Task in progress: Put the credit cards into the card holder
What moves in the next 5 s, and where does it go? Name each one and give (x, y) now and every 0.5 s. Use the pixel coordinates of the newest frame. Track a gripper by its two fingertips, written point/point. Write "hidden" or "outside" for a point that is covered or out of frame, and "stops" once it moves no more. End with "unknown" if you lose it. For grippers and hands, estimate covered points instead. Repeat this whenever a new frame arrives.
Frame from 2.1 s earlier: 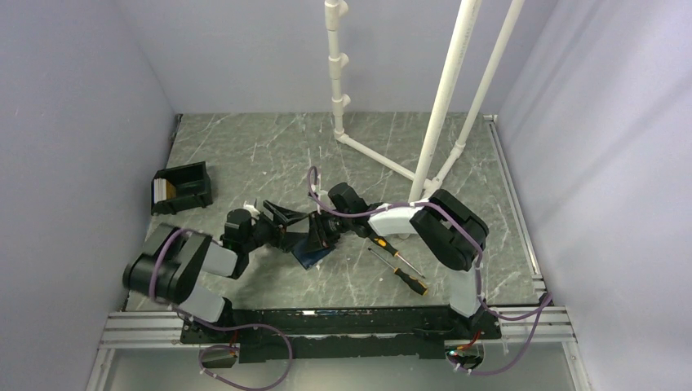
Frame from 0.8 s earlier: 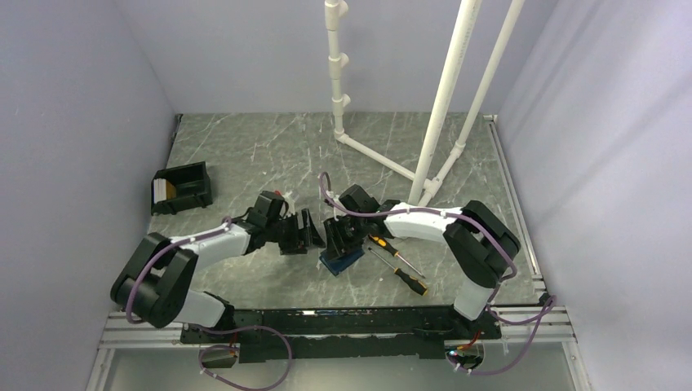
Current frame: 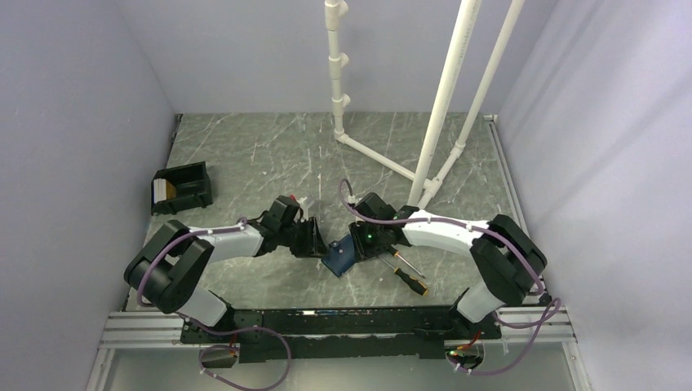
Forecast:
blue card holder: (343, 255) (333, 253) stops
robot's left gripper: (322, 256)/(329, 254) (320, 263)/(322, 262) (315, 267)/(318, 266) (305, 255)/(311, 251) (326, 225)/(326, 225) (324, 236)/(324, 236) (321, 241)/(321, 241) stops
robot's right gripper: (356, 260)/(360, 258) (345, 245)/(350, 243) (334, 244)/(341, 241) (329, 242)/(337, 239) (323, 245)/(330, 244) (320, 248)/(325, 248) (320, 250)/(323, 250) (320, 248)/(320, 248) (320, 249)/(321, 249) (326, 249)/(326, 249) (326, 249)/(326, 249)

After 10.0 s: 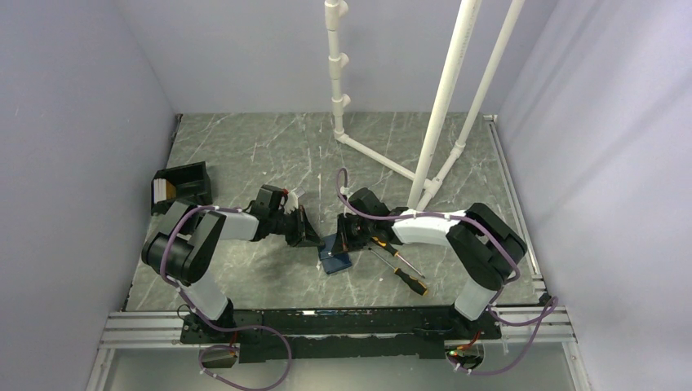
robot's left gripper: (324, 243)/(324, 243) (324, 243)/(324, 243) (324, 243)/(324, 243) (323, 244)/(323, 244) (321, 245)/(321, 245) (331, 248)/(331, 248) (329, 251)/(329, 251) (329, 252)/(329, 252) (328, 255)/(328, 255) (329, 252)/(329, 252) (306, 226)/(317, 223)
robot's right gripper: (332, 252)/(333, 252) (332, 251)/(332, 251) (330, 249)/(330, 249) (331, 249)/(331, 249) (333, 250)/(333, 250) (332, 249)/(332, 249) (332, 249)/(332, 249) (331, 250)/(332, 250) (331, 250)/(331, 250) (331, 250)/(332, 249) (317, 216)/(333, 208)

